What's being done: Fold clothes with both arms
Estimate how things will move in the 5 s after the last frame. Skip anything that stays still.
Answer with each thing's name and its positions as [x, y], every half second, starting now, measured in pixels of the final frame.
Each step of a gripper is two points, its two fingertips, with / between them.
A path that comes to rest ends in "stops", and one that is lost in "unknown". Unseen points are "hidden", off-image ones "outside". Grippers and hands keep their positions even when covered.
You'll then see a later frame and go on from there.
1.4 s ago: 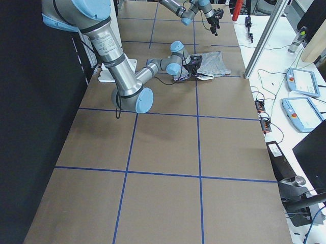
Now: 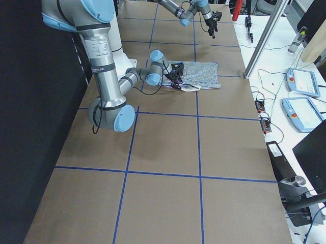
robot's right gripper: [181, 83]/[181, 88] [178, 75]/[179, 84] [170, 73]/[174, 80] [164, 76]/[168, 80] [161, 80]/[164, 83] [161, 81]/[164, 84] [161, 81]/[164, 83] [161, 81]/[164, 83] [161, 82]/[163, 83] [162, 82]/[163, 82] [165, 80]/[165, 80]

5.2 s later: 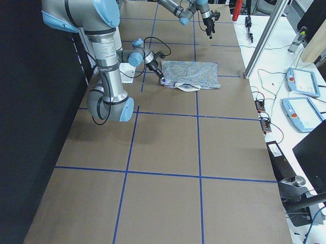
robot's right gripper: [164, 82]/[165, 82] [159, 86]/[159, 86] [156, 84]/[156, 86] [161, 75]/[164, 80] [166, 77]/[169, 80] [167, 82]/[168, 82] [167, 81]/[168, 82] [167, 82]/[167, 83] [167, 83]/[167, 83] [164, 89]/[164, 89] [162, 86]/[164, 89]

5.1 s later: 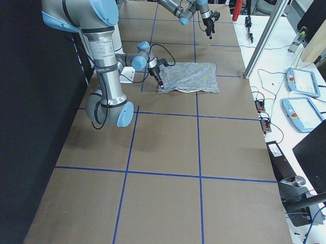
robot's left gripper: [213, 35]/[211, 40] [211, 36]/[210, 40] [194, 42]/[194, 45] [174, 52]/[175, 55] [166, 59]/[168, 62] [164, 61]/[166, 64] [164, 63]/[165, 66] [162, 63]/[163, 66] stops
robot's right gripper: [162, 85]/[164, 88] [164, 71]/[166, 78] [165, 66]/[165, 77] [170, 67]/[169, 78] stops

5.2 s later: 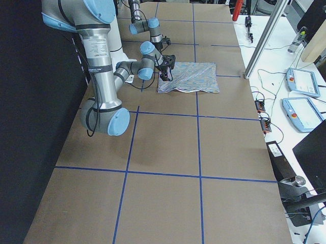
striped shirt: [188, 77] [188, 77] [188, 77] [188, 77] [188, 77] [188, 77] [188, 77] [188, 77] [188, 77] [186, 76] [179, 70]
robot's left gripper: [162, 65]/[162, 65] [162, 65]/[162, 65] [162, 65]/[162, 65] [162, 65]/[162, 65] [161, 65]/[162, 65] [161, 65]/[162, 65] [161, 65]/[162, 65] [161, 65]/[162, 65] [161, 65]/[162, 65] [161, 61]/[161, 61] [154, 43]/[154, 43]
robot's right gripper: [171, 69]/[169, 80] [172, 69]/[168, 79] [169, 78]/[165, 84] [165, 82]/[160, 87] [166, 81]/[162, 87] [167, 81]/[163, 86] [167, 83]/[163, 88] [167, 83]/[163, 88] [165, 85]/[165, 85] [165, 83]/[164, 83] [160, 68]/[160, 69]

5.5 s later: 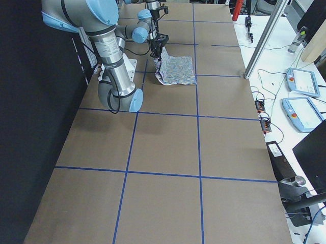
striped shirt: [174, 69] [179, 70] [180, 70] [182, 70] [182, 70] [182, 70] [182, 70] [182, 70] stops
robot's left gripper: [157, 39]/[157, 39] [173, 42]/[173, 42] [185, 48]/[185, 48] [190, 51]/[190, 51] [193, 47]/[193, 51] [197, 38]/[195, 44] [197, 37]/[195, 43] [197, 37]/[195, 43] [197, 37]/[195, 43] [196, 38]/[195, 44] [189, 47]/[189, 53]
robot's right gripper: [160, 61]/[160, 61] [178, 63]/[177, 64] [189, 69]/[189, 69] [192, 71]/[191, 71] [193, 67]/[190, 71] [186, 63]/[184, 70] [182, 67]/[182, 73] [188, 71]/[187, 77] [199, 76]/[199, 81] [211, 73]/[212, 78] [213, 71]/[214, 77]

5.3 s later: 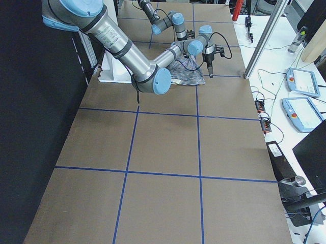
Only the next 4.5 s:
robot's left gripper: [186, 52]/[186, 58] [191, 52]/[191, 58] [206, 47]/[206, 54] [208, 43]/[208, 50] [207, 41]/[206, 47] [206, 41]/[205, 47] [206, 41]/[205, 47] [206, 41]/[205, 47] [206, 41]/[205, 47] [205, 39]/[204, 45]
robot's right gripper: [210, 71]/[211, 78] [210, 72]/[211, 79] [209, 72]/[210, 79] [206, 73]/[208, 80] [196, 69]/[196, 77] [180, 68]/[180, 76] [174, 72]/[174, 79] [172, 73]/[172, 80] [172, 72]/[172, 79] [181, 67]/[182, 75]

